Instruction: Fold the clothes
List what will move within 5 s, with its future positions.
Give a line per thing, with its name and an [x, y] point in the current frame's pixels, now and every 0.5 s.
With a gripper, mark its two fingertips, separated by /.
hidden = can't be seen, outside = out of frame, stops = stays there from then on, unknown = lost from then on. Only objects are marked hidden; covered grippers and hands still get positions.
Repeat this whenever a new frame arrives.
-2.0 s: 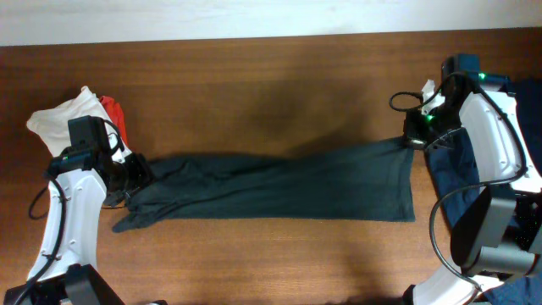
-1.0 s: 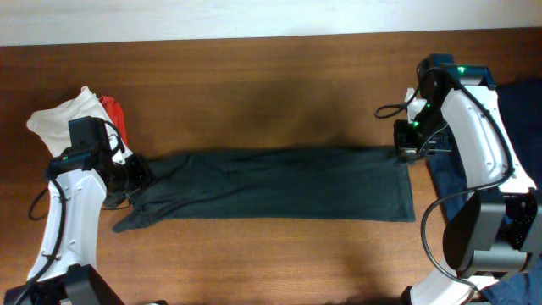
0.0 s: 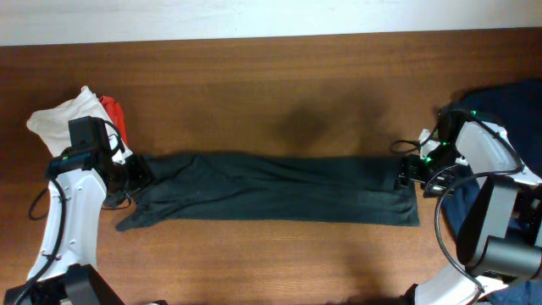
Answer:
dark green garment: [269, 189] [279, 186] [279, 185] [257, 188] [256, 188] [257, 188] [262, 189] [262, 189] [253, 188] [245, 186] [260, 187]
robot's left gripper: [128, 191]/[151, 177] [128, 192]/[151, 177] [129, 192]/[152, 177] [128, 192]/[152, 177] [128, 192]/[152, 177] [148, 193]/[174, 185] [176, 200]/[199, 194] [172, 210]/[194, 196] [191, 204]/[193, 203] [146, 175]/[146, 175] [260, 176]/[260, 176]
robot's right gripper: [396, 189]/[424, 196] [397, 196]/[398, 196] [383, 161]/[384, 161] [308, 180]/[308, 180] [297, 189]/[313, 186] [335, 183]/[356, 182] [335, 183]/[356, 182] [335, 183]/[356, 182] [335, 183]/[357, 182] [385, 174]/[407, 178] [386, 175]/[408, 178]

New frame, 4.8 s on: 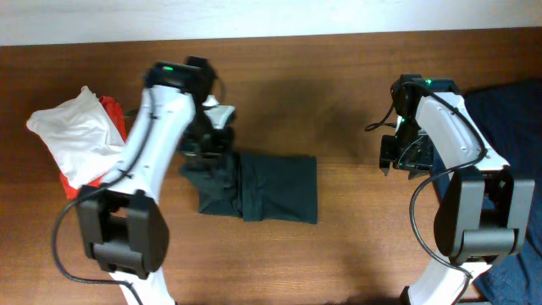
dark green garment: [254, 186] [270, 188] [278, 186] [278, 187] [278, 189] [287, 192] [279, 198] stops
robot's left gripper: [218, 166]/[219, 166] [279, 183]/[279, 183] [308, 169]/[330, 176] [236, 149]/[258, 147] [243, 160]/[264, 161] [251, 164]/[272, 166] [231, 181]/[251, 179] stops
robot's right gripper: [387, 174]/[408, 178] [386, 177]/[408, 180] [383, 177]/[407, 180] [289, 156]/[306, 154] [301, 157]/[308, 156] [345, 174]/[346, 175] [340, 198]/[346, 198] [296, 173]/[306, 170] [300, 166]/[307, 164] [338, 165]/[353, 164] [290, 160]/[307, 154]

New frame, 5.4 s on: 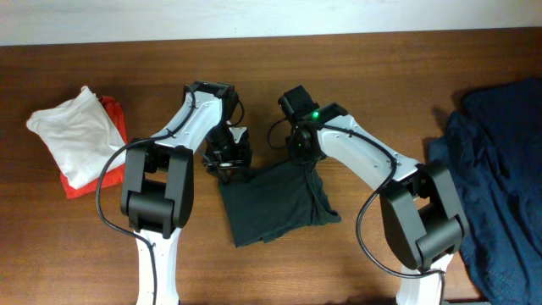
dark green garment: [277, 199] [277, 199] [277, 199] [279, 198] [279, 199] [277, 200] [278, 200] [271, 190] [255, 176] [164, 138] [82, 127]
robot's left gripper: [229, 181]/[250, 179] [229, 181]/[250, 179] [229, 181]/[249, 180] [228, 181]/[249, 180] [226, 185]/[246, 184] [224, 189]/[245, 188] [228, 184]/[250, 183] [251, 156]/[274, 159] [268, 165]/[268, 165] [127, 106]/[128, 106] [62, 104]/[63, 104]
robot's right gripper: [306, 153]/[309, 152] [322, 169]/[337, 167] [336, 181]/[355, 181] [331, 189]/[331, 189] [337, 185]/[349, 185] [316, 215]/[328, 213] [317, 166]/[339, 160] [336, 173]/[365, 166] [346, 176]/[375, 170] [363, 173]/[393, 170] [363, 173]/[393, 170]

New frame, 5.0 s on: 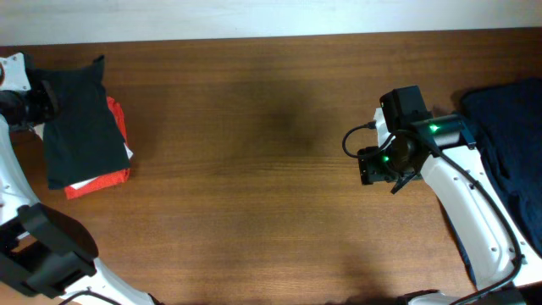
dark green garment: [82, 127] [73, 132] stops
robot's left gripper: [62, 104]/[63, 104] [9, 118]/[44, 95] [168, 110]/[207, 108] [155, 166]/[200, 167] [127, 224]/[180, 228] [131, 238]/[182, 242] [131, 238]/[182, 242] [131, 239]/[182, 242] [131, 216]/[181, 217] [146, 194]/[192, 196] [146, 194]/[192, 196]
robot's right gripper: [363, 173]/[393, 170] [361, 173]/[395, 170] [359, 148]/[397, 156] [401, 195]/[446, 207] [415, 221]/[467, 227] [404, 207]/[456, 204] [377, 187]/[422, 182] stops

